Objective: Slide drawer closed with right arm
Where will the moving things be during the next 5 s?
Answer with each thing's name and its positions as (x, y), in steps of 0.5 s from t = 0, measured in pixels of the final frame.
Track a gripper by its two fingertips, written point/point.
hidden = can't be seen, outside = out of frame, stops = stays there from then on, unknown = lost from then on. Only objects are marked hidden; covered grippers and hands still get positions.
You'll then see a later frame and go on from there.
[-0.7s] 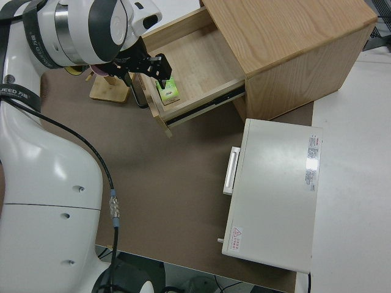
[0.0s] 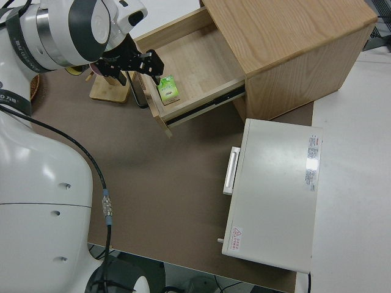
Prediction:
wooden drawer with black handle: (182, 72) (182, 72) (182, 72) (182, 72) (182, 72) (182, 72) (182, 72) (182, 72) (182, 72) (191, 68) (200, 65)
small green box: (167, 90) (167, 90) (167, 90) (167, 90) (167, 90) (167, 90) (167, 90) (167, 90) (167, 90) (180, 84) (193, 78)
black robot gripper: (158, 84)/(124, 85) (153, 85)/(131, 86) (149, 86)/(138, 86) (138, 87)/(134, 87) (122, 90)/(118, 90) (103, 95)/(100, 96) (90, 99)/(87, 102) (106, 102)/(103, 105) (122, 106)/(120, 108) (140, 101)/(138, 103) (158, 96)/(155, 98)

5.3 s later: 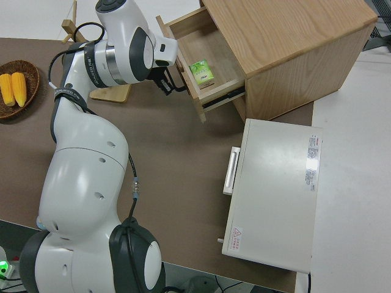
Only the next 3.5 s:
wooden drawer with black handle: (206, 62) (212, 59) (218, 56) (224, 53) stops
black robot gripper: (170, 92)/(167, 95) (187, 88)/(184, 91) (203, 85)/(200, 87) (216, 82)/(213, 83) (173, 87)/(170, 88) (133, 92)/(130, 93) (135, 97)/(125, 97) (136, 101)/(119, 100)

